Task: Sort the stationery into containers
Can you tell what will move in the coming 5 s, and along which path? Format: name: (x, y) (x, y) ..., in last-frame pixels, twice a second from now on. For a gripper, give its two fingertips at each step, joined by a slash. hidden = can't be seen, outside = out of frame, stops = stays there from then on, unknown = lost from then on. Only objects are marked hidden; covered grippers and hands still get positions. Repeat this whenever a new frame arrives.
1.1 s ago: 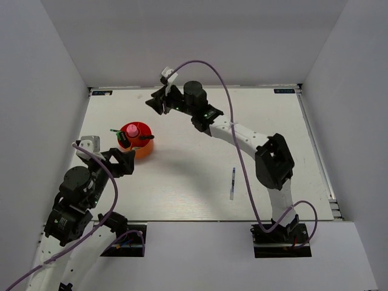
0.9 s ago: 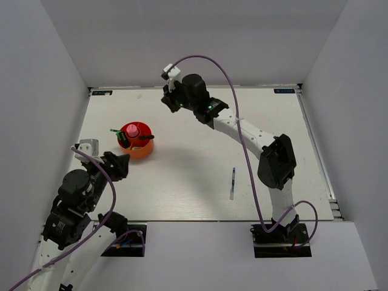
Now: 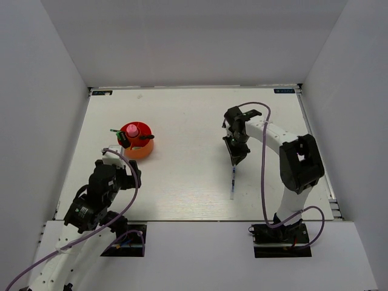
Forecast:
blue and clear pen: (233, 184) (233, 184) (233, 184) (233, 184) (235, 182) (225, 164) (192, 114) (150, 94) (129, 105) (123, 113) (124, 120)
robot's left gripper: (118, 170)/(139, 171) (117, 170)/(138, 171) (117, 170)/(138, 171) (116, 170)/(137, 171) (115, 171)/(136, 171) (115, 171)/(136, 171) (111, 157)/(133, 157) (107, 146)/(129, 145) (106, 148)/(129, 147) (105, 150)/(127, 149) (104, 152)/(127, 150)
robot's right gripper: (233, 165)/(235, 164) (232, 171)/(235, 171) (233, 174)/(236, 173) (232, 174)/(236, 174) (235, 174)/(235, 174) (224, 149)/(224, 149) (189, 102)/(189, 102) (147, 82)/(147, 82) (129, 98)/(129, 98) (121, 106)/(121, 106) (122, 110)/(122, 110)

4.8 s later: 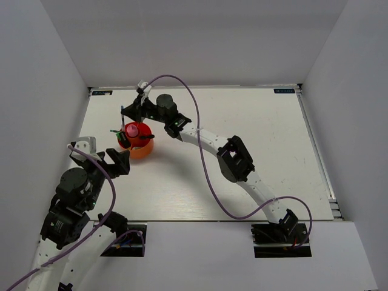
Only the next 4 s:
blue and clear pen: (123, 119) (125, 121) (126, 123) (127, 124) (128, 125) (129, 124) hidden (135, 128) (135, 128)
robot's left gripper: (105, 151)/(127, 150) (104, 152)/(127, 151) (103, 153)/(126, 151) (102, 154)/(125, 152) (102, 154)/(125, 152) (102, 155)/(125, 153) (102, 156)/(124, 154) (100, 154)/(123, 152) (135, 165)/(154, 168)
robot's right gripper: (122, 110)/(122, 110) (122, 112)/(122, 112) (123, 116)/(123, 116) (124, 117)/(124, 117) (125, 119)/(125, 118) (124, 123)/(128, 116) (124, 124)/(128, 115) (133, 111)/(139, 103) (190, 120)/(203, 105)

